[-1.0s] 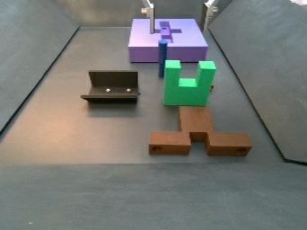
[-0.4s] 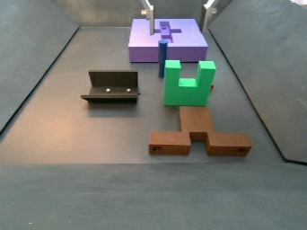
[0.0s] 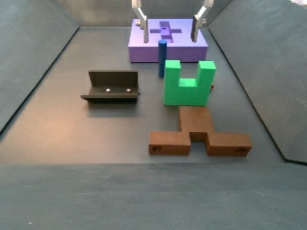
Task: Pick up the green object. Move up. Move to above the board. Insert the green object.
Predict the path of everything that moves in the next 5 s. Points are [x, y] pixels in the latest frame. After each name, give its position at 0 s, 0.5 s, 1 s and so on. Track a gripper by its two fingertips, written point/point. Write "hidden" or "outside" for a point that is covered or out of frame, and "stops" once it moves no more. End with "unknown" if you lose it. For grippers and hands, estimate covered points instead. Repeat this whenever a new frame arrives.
green U-shaped block: [188, 85] [188, 85] [188, 85] [188, 85] [188, 85] [188, 84] [187, 84] [187, 82] [185, 81] [184, 75] [187, 44]
gripper: [146, 40]/[190, 40] [147, 47]/[189, 48] [145, 58]/[185, 59] [147, 66]/[185, 66] [147, 72]/[185, 72] [150, 79]/[186, 79] [161, 81]/[177, 81] [161, 79]/[177, 80] [160, 78]/[176, 78] [157, 76]/[172, 77] [156, 49]/[174, 50]

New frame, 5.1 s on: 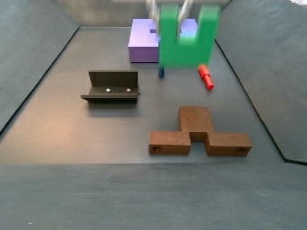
green U-shaped block: [188, 38] hidden hidden hidden hidden hidden [163, 0] [163, 11] [165, 15] [167, 17] [168, 20]
gripper: [157, 33]/[176, 33] outside outside outside outside outside outside [145, 5]/[157, 5] [147, 11]/[159, 11] [149, 13]/[161, 13] [150, 15]/[161, 16]

